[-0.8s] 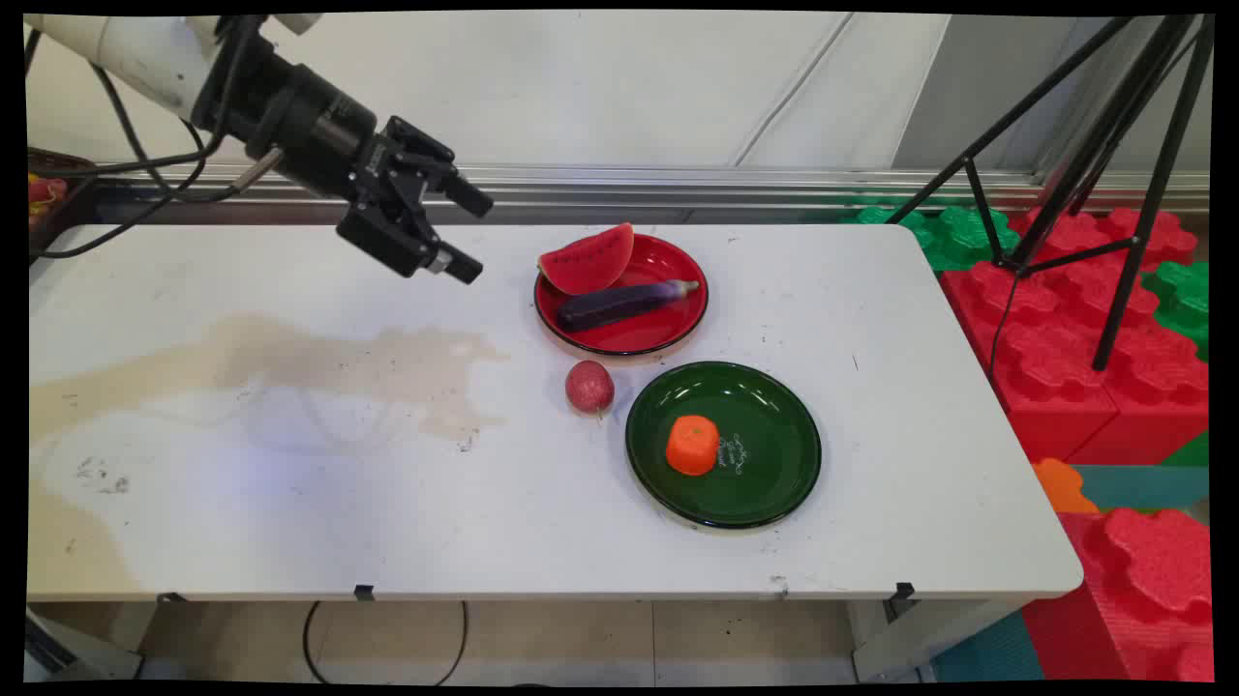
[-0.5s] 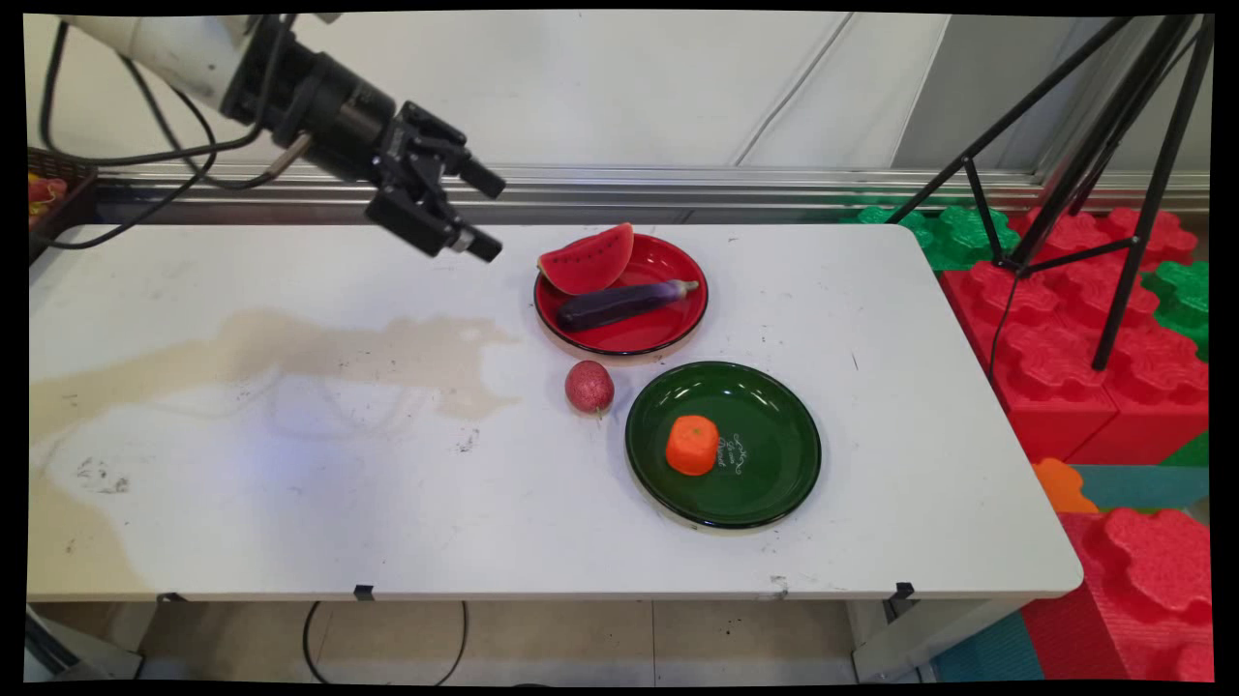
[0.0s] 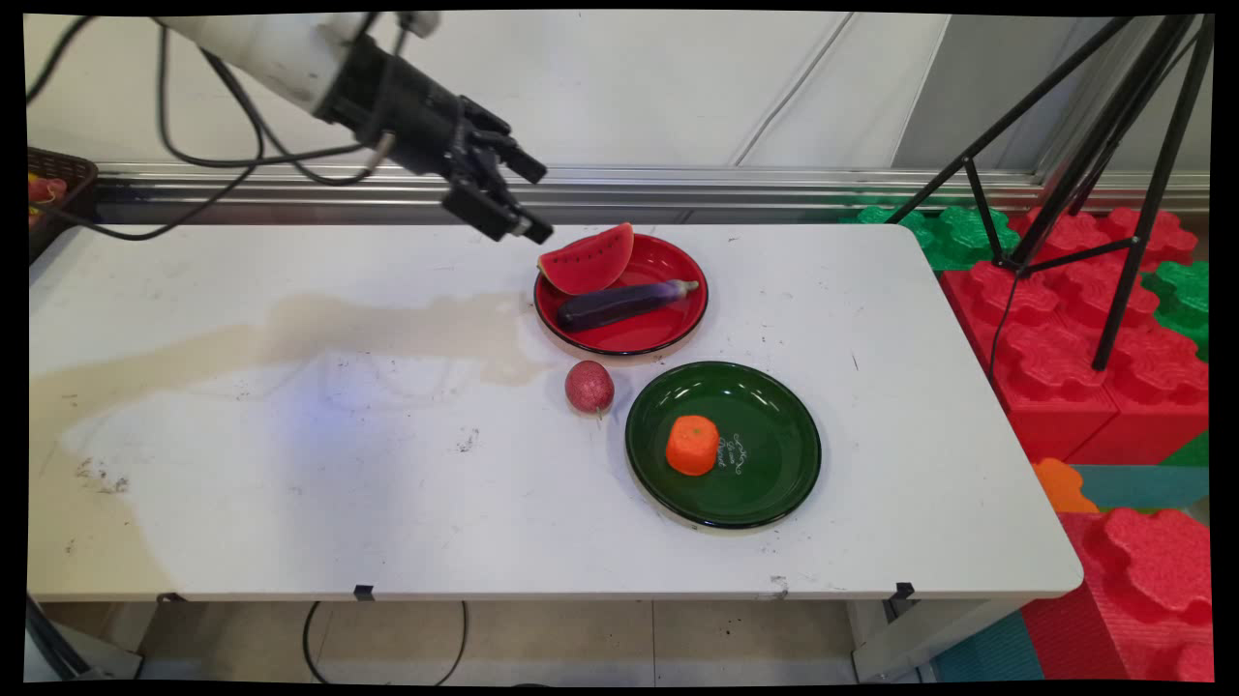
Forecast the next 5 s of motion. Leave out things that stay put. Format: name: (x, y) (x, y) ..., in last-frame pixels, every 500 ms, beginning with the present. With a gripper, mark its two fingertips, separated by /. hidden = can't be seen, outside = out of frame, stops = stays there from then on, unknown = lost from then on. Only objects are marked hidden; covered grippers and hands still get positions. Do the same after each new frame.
purple eggplant: (623, 304) (623, 304) (623, 304) (623, 303) (622, 302) (622, 302) (621, 297) (618, 288) (610, 273) (571, 265) (512, 283)
black robot gripper: (546, 236)/(542, 174) (585, 250)/(576, 192) (607, 276)/(597, 222) (616, 293)/(607, 246) (621, 302)/(612, 263) (625, 311)/(617, 279) (620, 305)/(616, 282) (616, 295)/(614, 273) (606, 278)/(606, 257) (569, 272)/(574, 249) (507, 289)/(514, 267)

